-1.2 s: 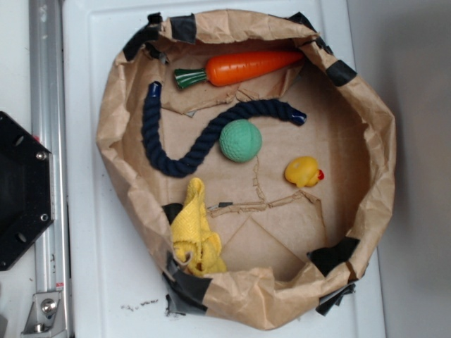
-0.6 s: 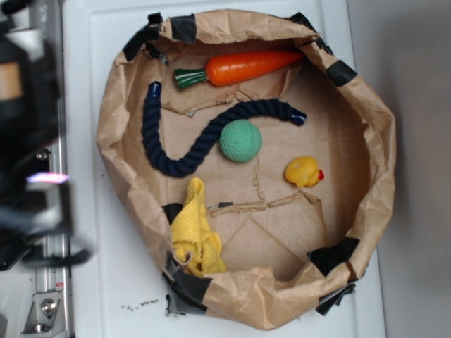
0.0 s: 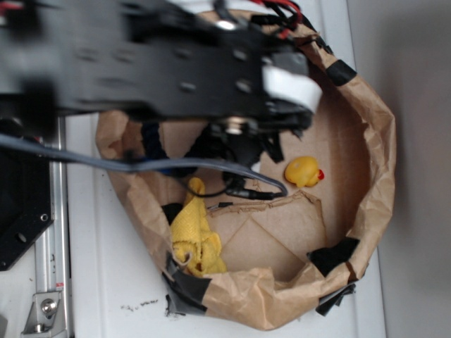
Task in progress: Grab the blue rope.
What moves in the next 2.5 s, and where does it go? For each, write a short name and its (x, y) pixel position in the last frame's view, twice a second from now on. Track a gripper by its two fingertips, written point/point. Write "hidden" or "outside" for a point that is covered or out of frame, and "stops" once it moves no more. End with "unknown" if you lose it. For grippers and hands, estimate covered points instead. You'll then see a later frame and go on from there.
dark blue rope: (210, 132) (210, 132) (209, 131) (208, 127) (204, 124) (204, 123)
green ball: hidden (240, 140) (239, 138) (235, 133) (233, 127) (233, 126)
black robot gripper: (215, 137)/(218, 74) (259, 143)/(264, 84) (265, 139)/(272, 85) (261, 129)/(271, 86) (262, 114)/(270, 93) (262, 113)/(270, 92)

